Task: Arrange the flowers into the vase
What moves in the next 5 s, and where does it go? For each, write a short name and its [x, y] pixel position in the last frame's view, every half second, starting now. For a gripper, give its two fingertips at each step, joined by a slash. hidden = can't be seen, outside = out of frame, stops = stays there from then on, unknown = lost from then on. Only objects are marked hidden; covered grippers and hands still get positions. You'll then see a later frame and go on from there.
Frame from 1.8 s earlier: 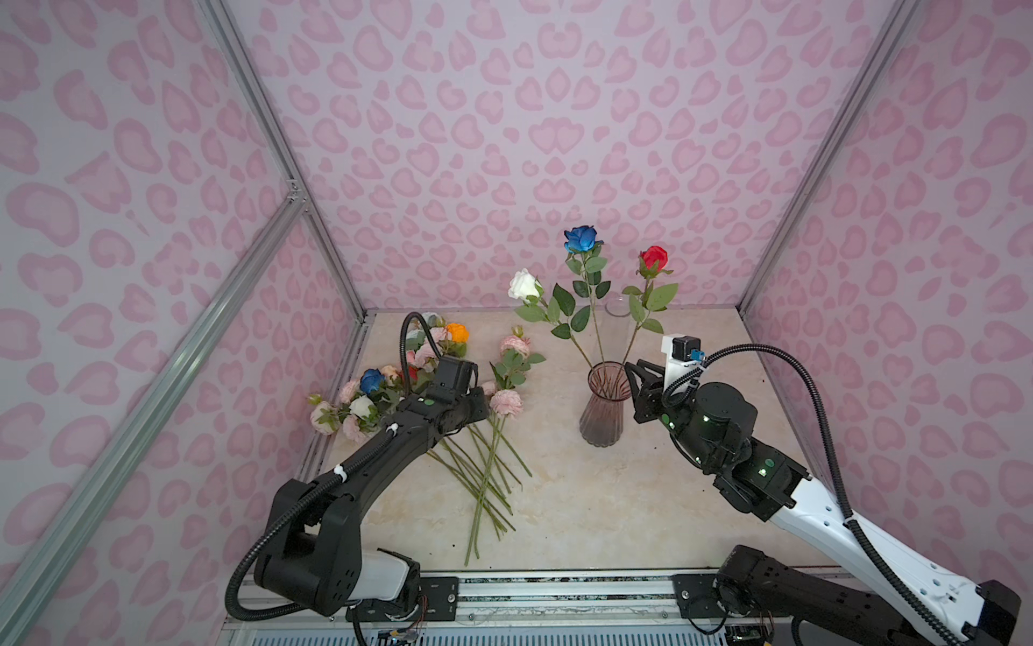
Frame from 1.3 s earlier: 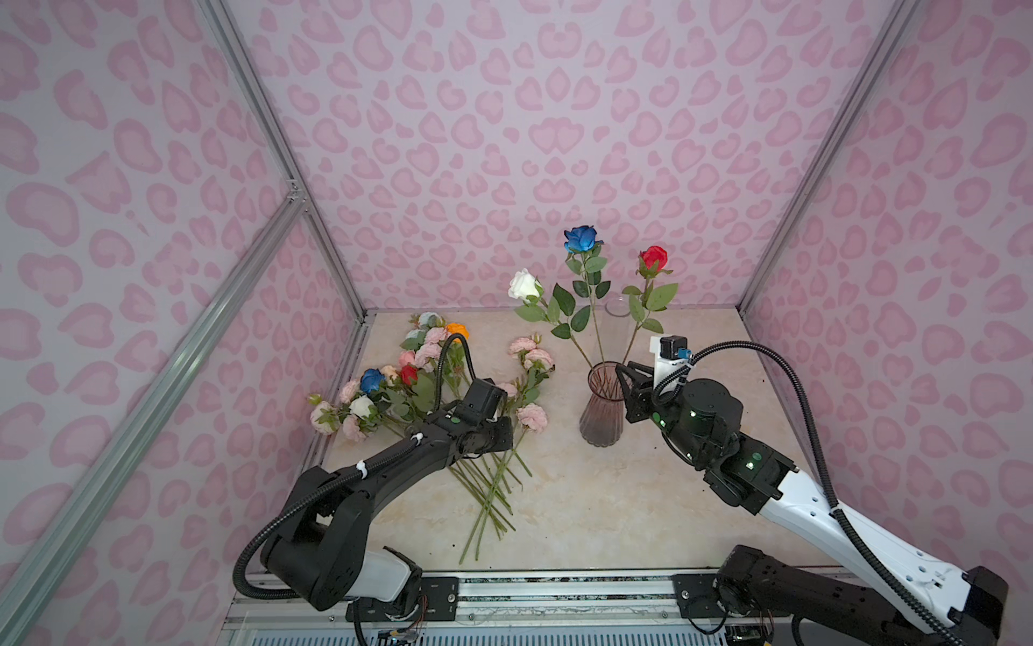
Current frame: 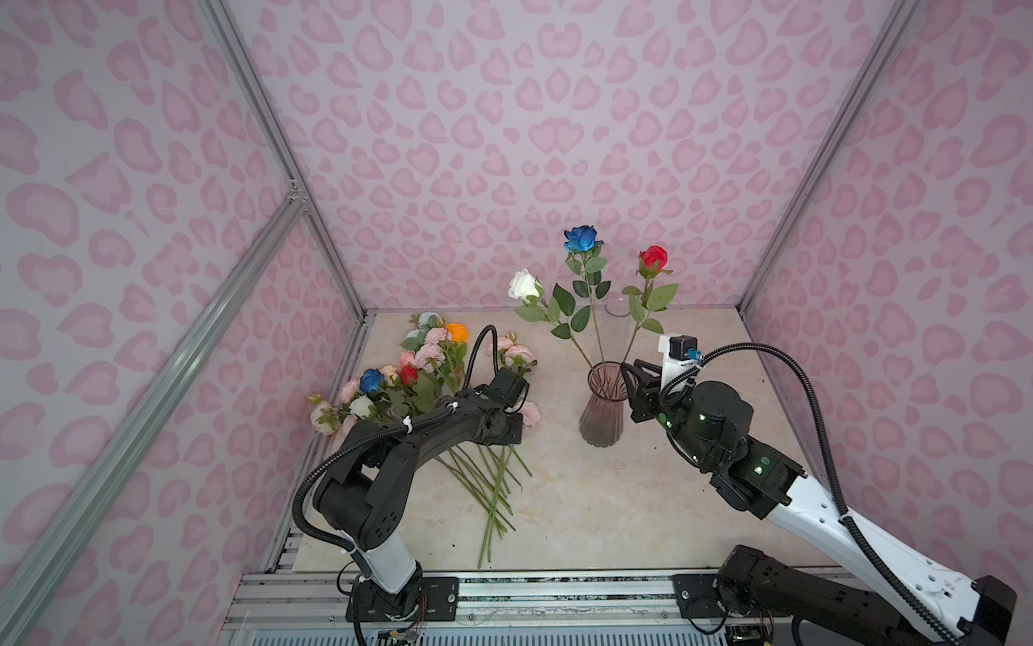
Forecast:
leafy cream-pink rose spray: [502, 410] [502, 410] [502, 410] [493, 365] [475, 292] [479, 231] [555, 237] [562, 221] [619, 176] [703, 156] [672, 200]
robot's left gripper: [506, 434]/[508, 434] [503, 430]/[511, 431] [505, 438]/[508, 438] [496, 393]/[497, 393] [442, 360]/[443, 360] [499, 339]/[501, 340] [537, 346]/[539, 348] [525, 337]/[543, 352] [422, 373]/[458, 369] [403, 392]/[440, 374] [422, 400]/[457, 384]
robot's right gripper: [622, 365]/[634, 362] [623, 365]/[636, 363] [625, 366]/[639, 364] [626, 366]/[640, 364] [624, 355]/[639, 352] [568, 334]/[587, 319] [529, 328]/[542, 316] [527, 316]/[528, 315] [590, 284]/[591, 282] [658, 263]/[660, 262] [639, 273]/[641, 273]

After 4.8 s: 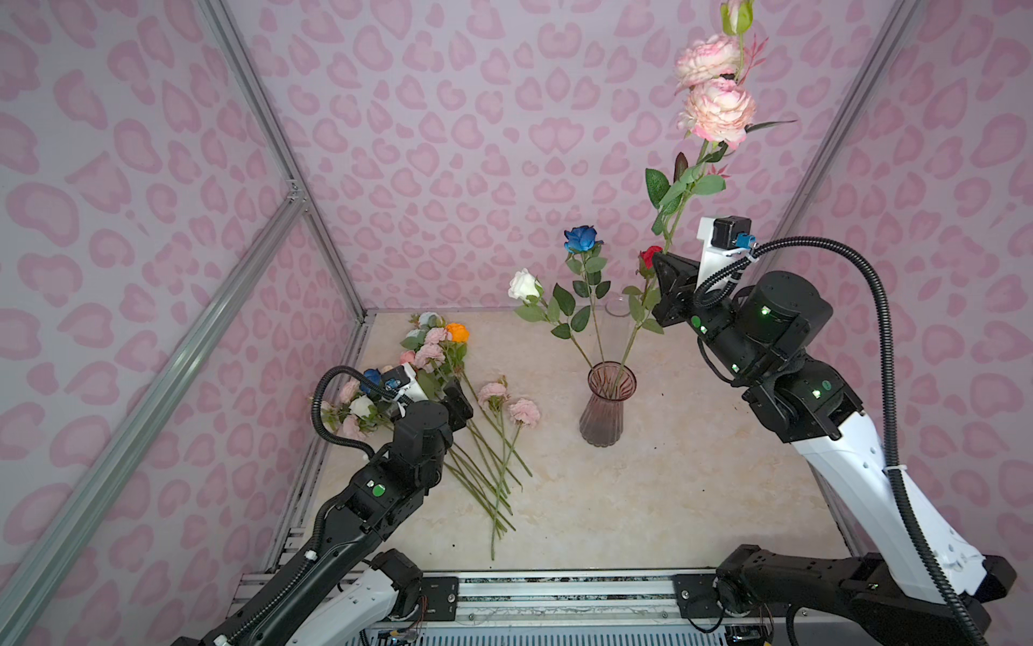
leafy cream-pink rose spray: [694, 168] [639, 247] [630, 281] [619, 280] stops
short-stemmed pink peony spray: [505, 447] [505, 447] [505, 447] [505, 447] [505, 447] [505, 447] [481, 410] [451, 362] [421, 315] [486, 263] [491, 257]
robot's left gripper: [420, 395]/[456, 379] [424, 407]/[457, 390] [438, 408]/[471, 392] [448, 408]/[480, 393] [473, 418]/[496, 411] [501, 454]/[517, 454] [512, 445]/[515, 446] [484, 406]/[487, 406] [448, 350]/[450, 350] [498, 313]/[500, 314] [499, 309]/[510, 315]
robot's right gripper: [654, 256]/[655, 256] [622, 307]/[623, 307] [611, 334]/[616, 334] [613, 340]/[621, 339] [615, 343]/[624, 342] [626, 349]/[636, 348] [630, 348]/[640, 347] [631, 344]/[641, 342] [581, 348]/[597, 339] [501, 366]/[519, 346] [492, 347]/[492, 347]

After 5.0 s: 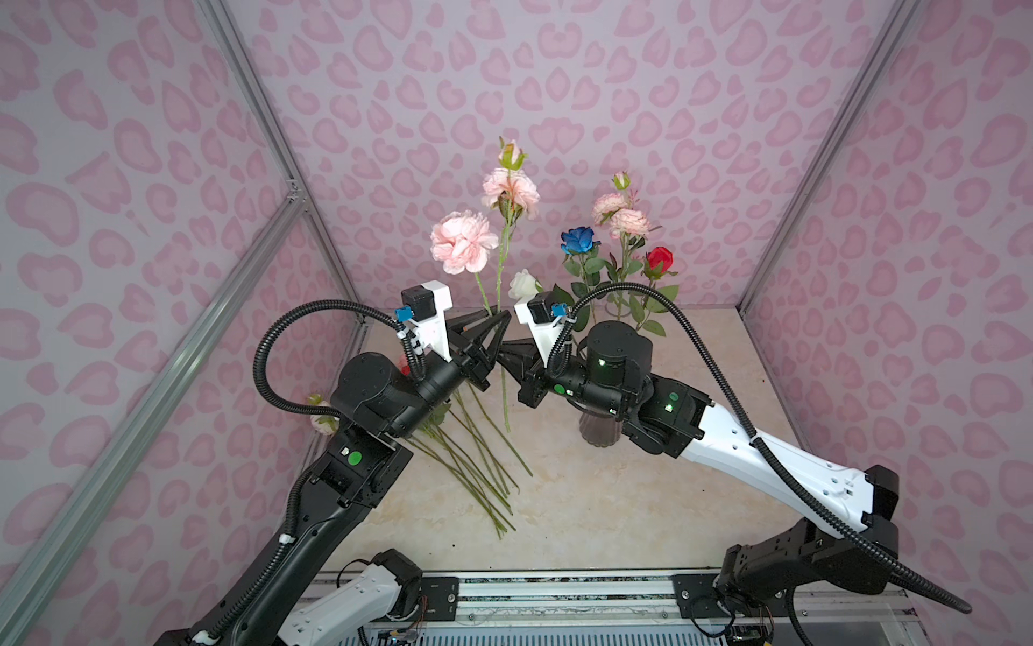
short-stemmed pink peony spray: [491, 257] [549, 238] [626, 252] [623, 279] [621, 317] [619, 350] [624, 346] stops
robot's left gripper: [499, 309]/[510, 315] [433, 341]/[476, 356] [439, 354]/[482, 361] [444, 362]/[487, 367] [448, 365]/[490, 370] [452, 367]/[494, 371] [455, 377]/[495, 373] [454, 384]/[483, 373] [462, 403]/[476, 397] [458, 399]/[466, 396] [461, 399]/[462, 399]
robot's right gripper: [492, 347]/[492, 347] [528, 325]/[529, 324] [619, 310]/[621, 309] [611, 334]/[612, 333] [600, 350]/[610, 347] [601, 354]/[621, 349] [617, 366]/[641, 359] [639, 368]/[655, 363] [637, 379]/[646, 376] [630, 377]/[639, 374] [639, 385]/[648, 382]

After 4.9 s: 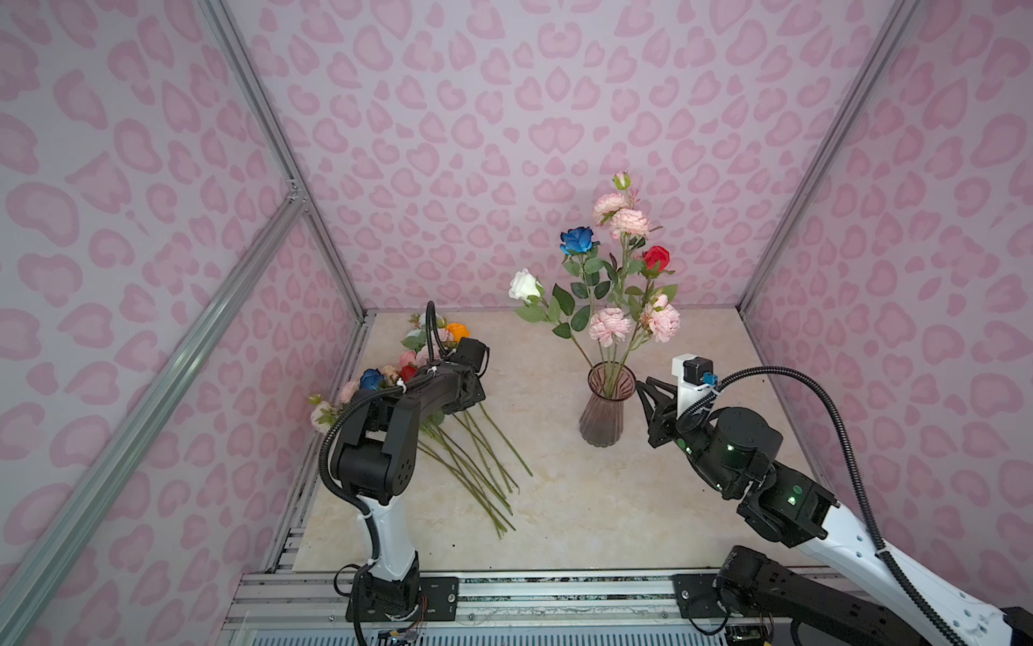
long-stemmed pink peony spray: [450, 389] [457, 372] [469, 332] [448, 287] [486, 265] [507, 265] [500, 263] [578, 231] [660, 210] [674, 224] [654, 269]
robot's left gripper: [459, 400]/[462, 399] [460, 380]/[462, 379] [479, 359]/[480, 358] [456, 326]/[458, 325] [490, 308]/[492, 309] [503, 331]/[505, 332] [492, 328]/[503, 336] [415, 326]/[451, 319] [376, 358]/[404, 327] stops
robot's right gripper: [637, 383]/[646, 380] [646, 389]/[655, 386] [647, 390]/[656, 386] [637, 380]/[647, 377] [576, 377]/[592, 364] [498, 370]/[517, 353] [497, 353]/[498, 352] [551, 334]/[553, 333] [629, 305]/[631, 304] [621, 298]/[623, 298] [604, 330]/[613, 329]

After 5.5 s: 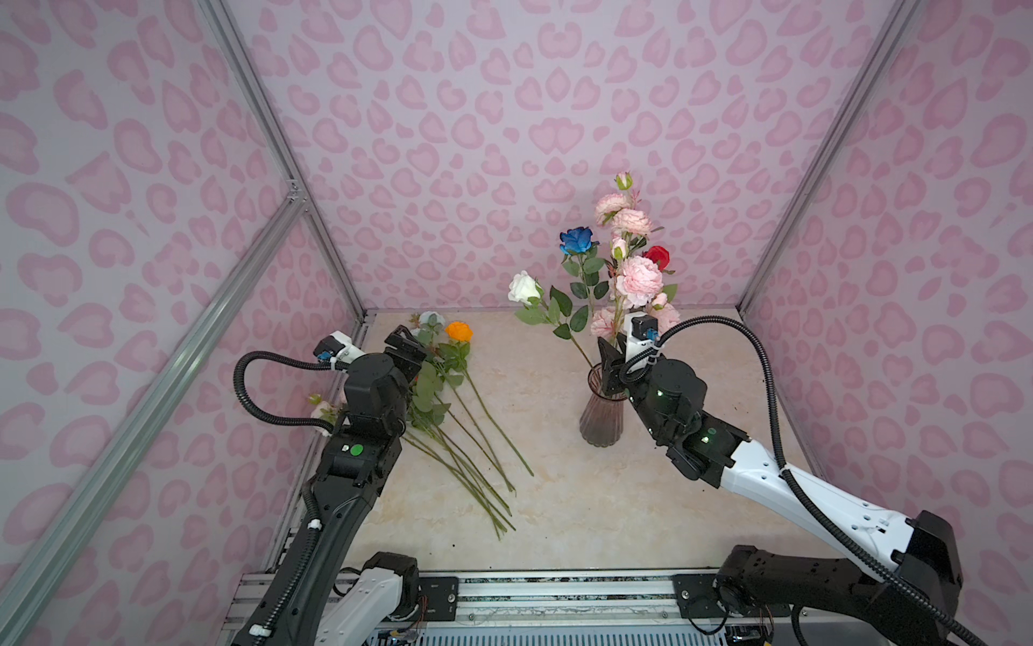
long-stemmed pink peony spray: [633, 313] [642, 315] [654, 319] [669, 325] [674, 327] stops
light blue rose spray: [450, 388] [450, 388] [450, 388] [450, 388] [450, 388] [450, 388] [451, 374] [456, 307] [461, 240] [479, 220] [505, 233]
robot's left gripper: [380, 357]/[404, 328] [385, 358]/[408, 329] [388, 358]/[411, 330] [394, 359]/[417, 332] [412, 357]/[431, 337] [451, 393]/[466, 381] [461, 401]/[464, 399] [467, 351]/[468, 350] [461, 319]/[464, 318] [515, 342]/[516, 343] [529, 356]/[531, 358]
robot's right gripper: [600, 339]/[616, 336] [610, 342]/[631, 338] [614, 347]/[635, 343] [611, 361]/[632, 354] [597, 378]/[613, 369] [621, 403]/[634, 396] [635, 409]/[648, 402] [631, 407]/[645, 400] [618, 397]/[634, 389] [552, 392]/[571, 377] [527, 337]/[545, 326]

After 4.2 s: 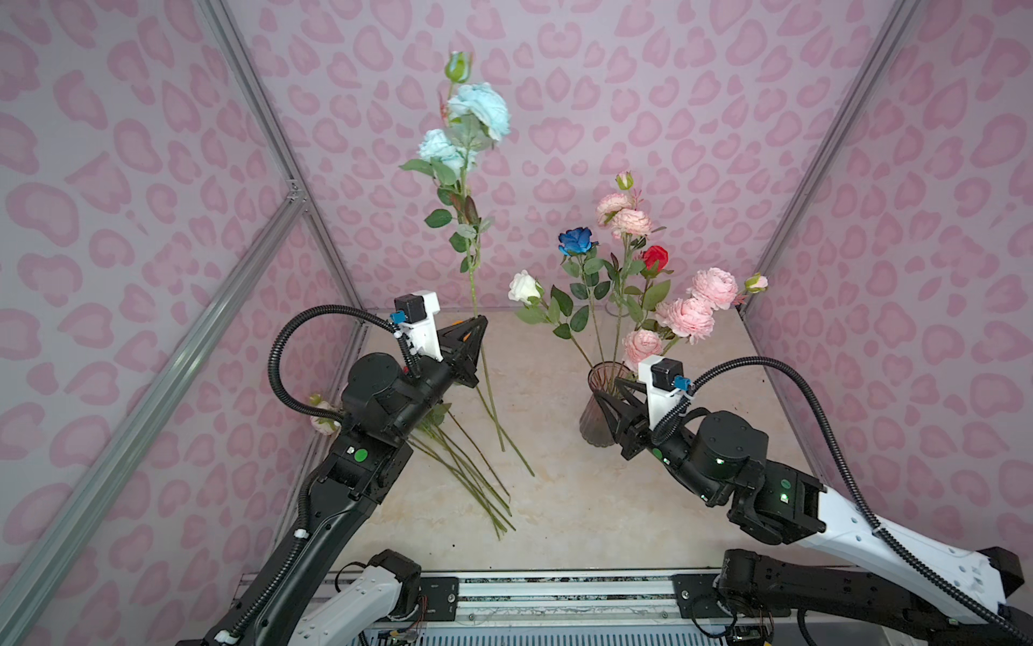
light blue rose spray: [463, 213] [489, 225] [515, 237] [539, 243] [578, 214] [690, 161] [670, 196] [648, 236] [640, 263] [625, 277] [598, 277]
robot's left gripper: [485, 319]/[487, 320] [526, 352]/[528, 354] [530, 357]/[531, 358] [528, 355]/[530, 357] [479, 337]/[509, 347] [455, 339]/[488, 341] stops
robot's right gripper: [595, 392]/[613, 381] [546, 361]/[566, 347] [524, 333]/[538, 324] [514, 327]/[515, 327] [544, 315]/[545, 314] [634, 263]/[635, 263] [625, 278]/[627, 278] [604, 314]/[614, 312] [611, 313]/[626, 311] [628, 312]/[649, 310] [639, 329]/[662, 324]

